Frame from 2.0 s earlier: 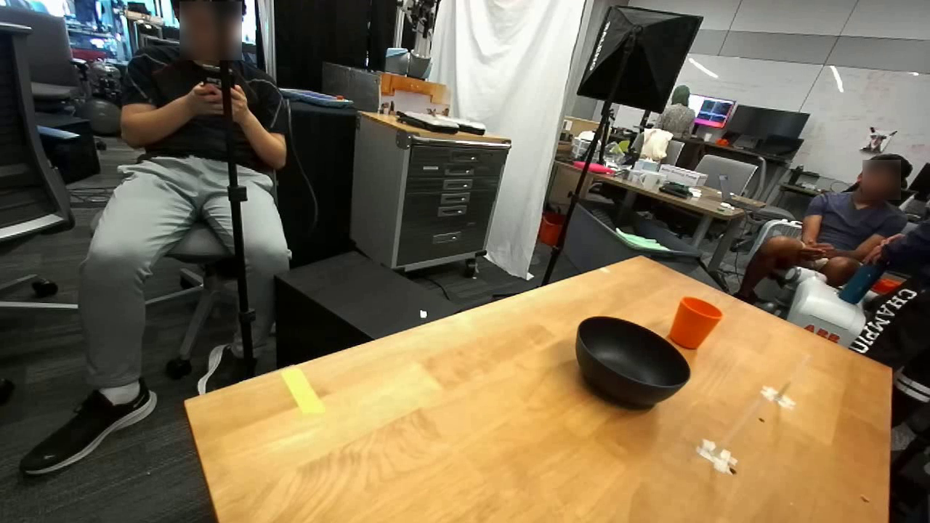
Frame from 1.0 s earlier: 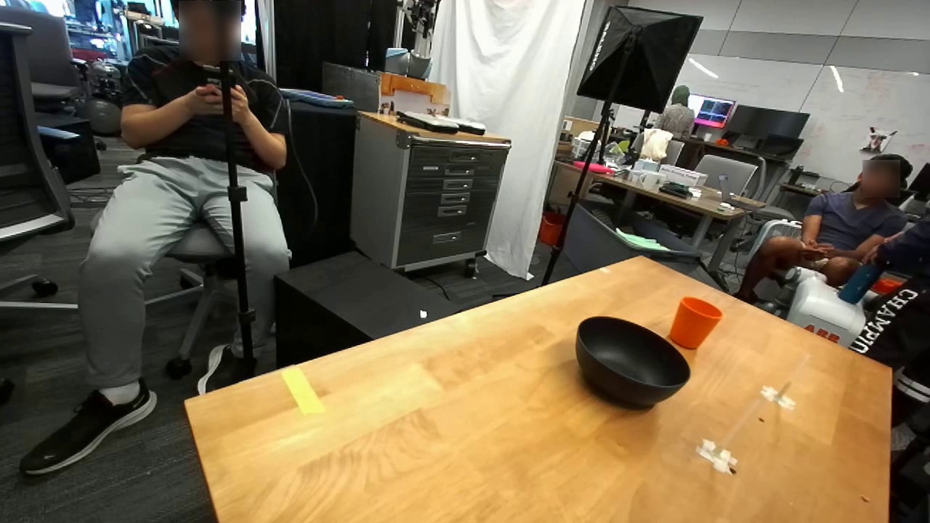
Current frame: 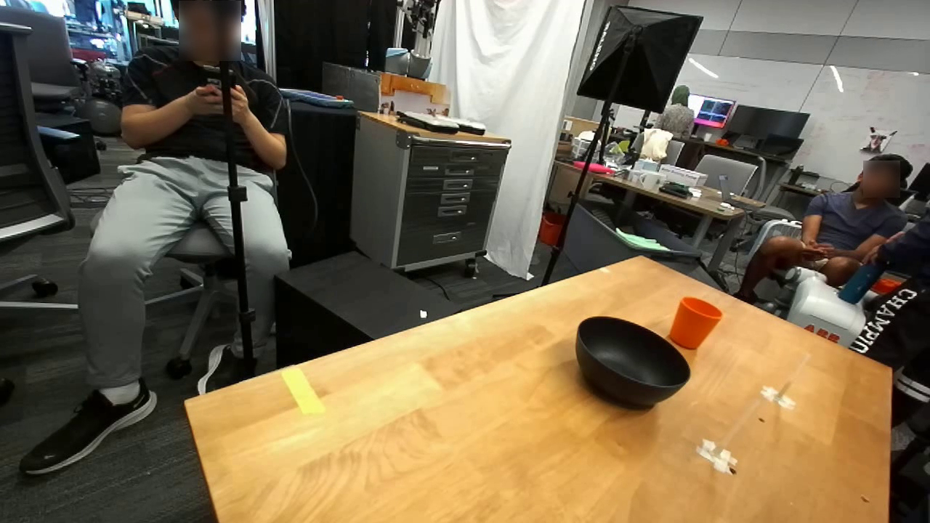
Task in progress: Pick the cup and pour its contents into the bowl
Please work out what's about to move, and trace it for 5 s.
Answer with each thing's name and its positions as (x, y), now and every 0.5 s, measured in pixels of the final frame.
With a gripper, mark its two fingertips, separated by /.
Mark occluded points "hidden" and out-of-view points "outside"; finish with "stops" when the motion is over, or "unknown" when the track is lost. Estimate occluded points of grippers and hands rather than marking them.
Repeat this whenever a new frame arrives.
gripper: outside outside outside outside outside outside (929, 122)/(896, 95) (894, 154)/(858, 133) (848, 190)/(812, 175) (822, 212)/(787, 201) (807, 238)/(773, 231)

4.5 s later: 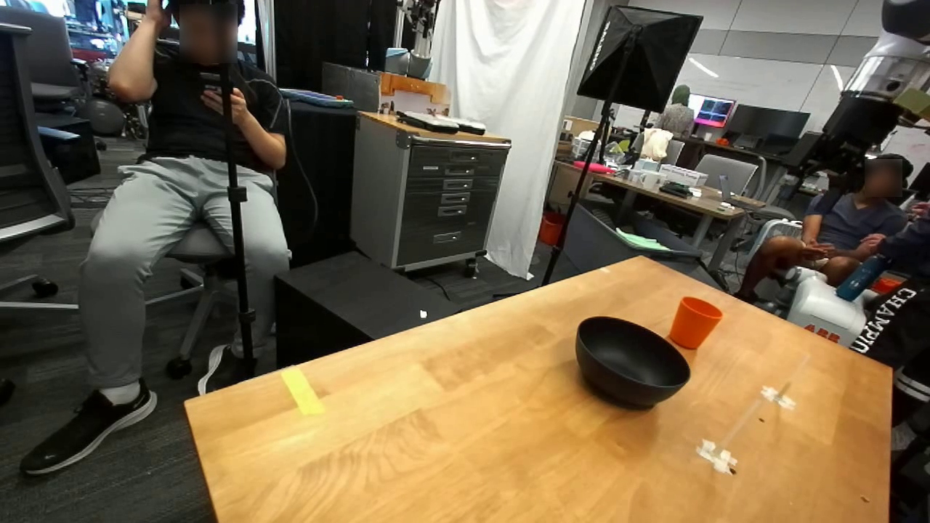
orange cup: (695, 323) (695, 323) (695, 323) (695, 323) (695, 323) (695, 323) (693, 322) (691, 322) (689, 321) (697, 312) (719, 292)
gripper: (821, 213)/(786, 202) (806, 240)/(772, 232) (788, 254)/(756, 249) (764, 273)/(734, 269) (751, 289)/(722, 285) (739, 307)/(711, 305) (718, 313)/(699, 311) (703, 310)/(701, 310) (704, 310)/(703, 310) (711, 301)/(710, 301) (734, 277)/(733, 277)

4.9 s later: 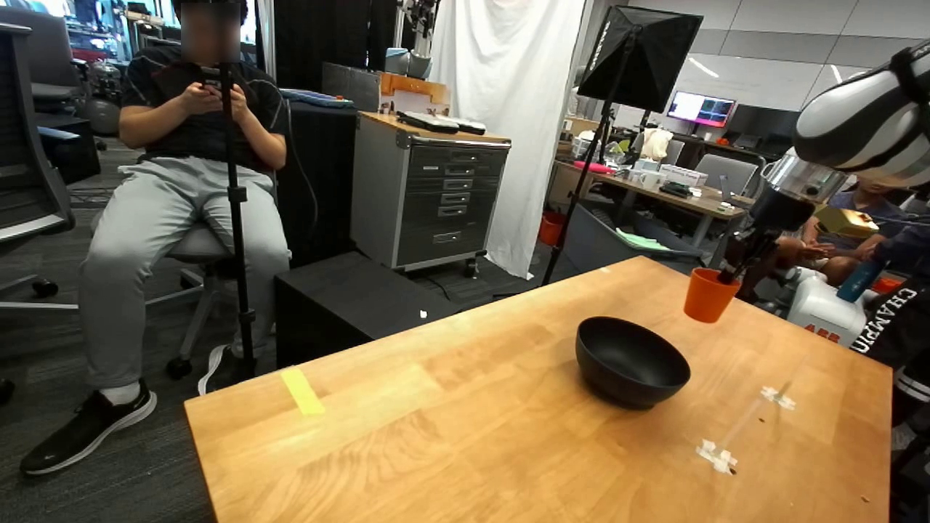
orange cup: (711, 295) (742, 285) (768, 290) (785, 285) (790, 267) (789, 264) (786, 289) (765, 309) (741, 329) (732, 322) (725, 312)
small yellow and white pieces: hidden hidden hidden hidden hidden hidden hidden hidden (737, 336) (730, 327) (721, 318)
gripper: (726, 283)/(724, 283) (757, 270)/(756, 270) (781, 271)/(780, 271) (797, 262)/(796, 263) (804, 243)/(803, 244) (805, 239)/(803, 240) (799, 265)/(797, 266) (779, 297)/(778, 298) (753, 312)/(751, 313) (736, 303)/(735, 305) (738, 291)/(736, 292)

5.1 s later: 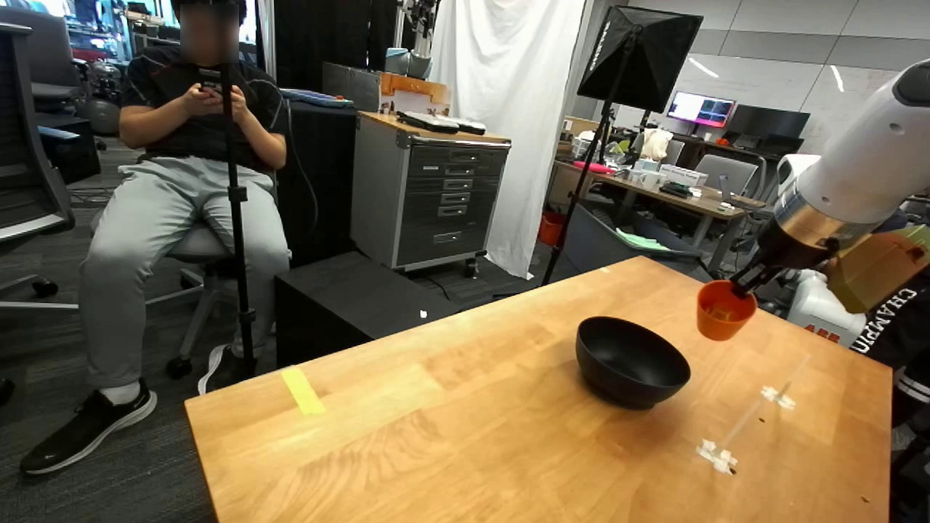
orange cup: (724, 309) (715, 312) (702, 302) (699, 304) (687, 317) (678, 312) (666, 307) (661, 307) (658, 303) (651, 297) (652, 294)
small yellow and white pieces: (719, 315) (710, 318) (696, 309) (695, 311) (682, 325) (672, 319) (661, 313) (656, 313) (652, 311) (646, 311) (636, 354)
gripper: (739, 291)/(737, 292) (731, 294)/(728, 296) (717, 285)/(715, 287) (714, 287)/(712, 289) (701, 303)/(699, 305) (692, 294)/(690, 296) (680, 285)/(678, 287) (672, 290)/(671, 292) (671, 285)/(669, 288) (662, 282)/(660, 285) (664, 282)/(662, 284)

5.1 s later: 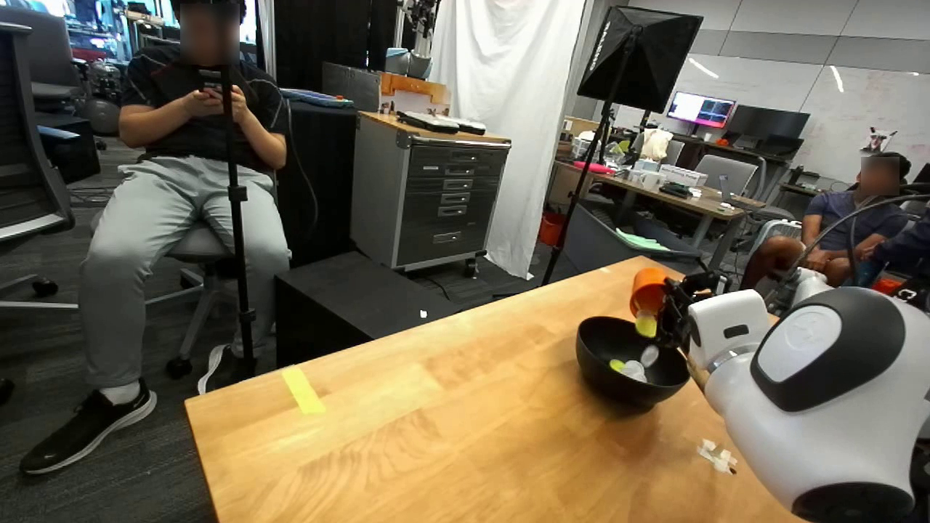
orange cup: (652, 293) (661, 291) (665, 281) (670, 287) (678, 304) (695, 307) (719, 274) (748, 227) (769, 237) (822, 218) (885, 186)
gripper: (665, 283)/(663, 285) (673, 281)/(672, 283) (678, 274)/(677, 276) (684, 275)/(682, 278) (694, 295)/(692, 298) (718, 288)/(715, 291) (731, 267)/(728, 270) (776, 211)/(774, 212) (791, 224)/(789, 224) (840, 220)/(839, 218) outside

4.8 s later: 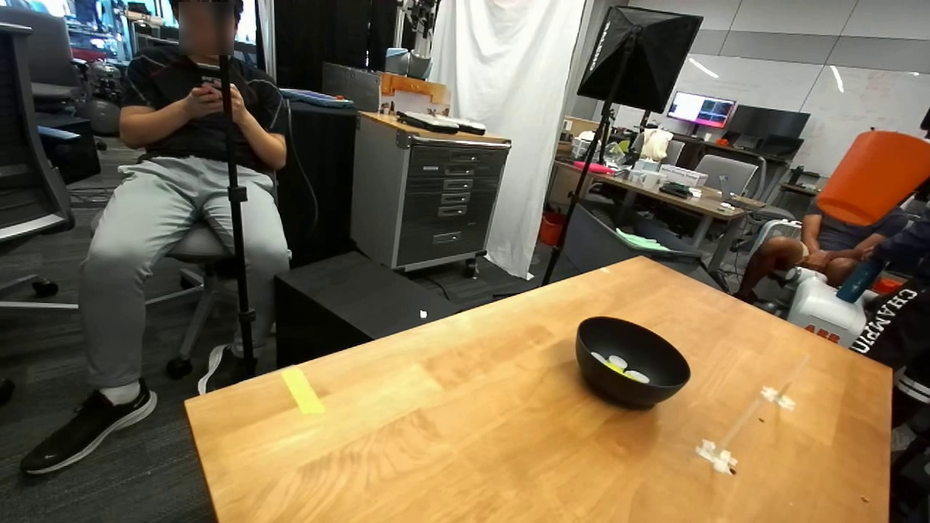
orange cup: (875, 177) (899, 199) (883, 227) (839, 244) (811, 267) (791, 281) (768, 286) (755, 289) (744, 308) (726, 339) (719, 349)
gripper: (906, 179)/(904, 177) outside (920, 213)/(916, 212) (866, 226)/(863, 225) (833, 253)/(831, 253) (815, 266)/(813, 266) (788, 274)/(786, 274) (777, 278)/(775, 278) (764, 299)/(763, 299) (745, 329)/(743, 329) (738, 336)/(736, 336)

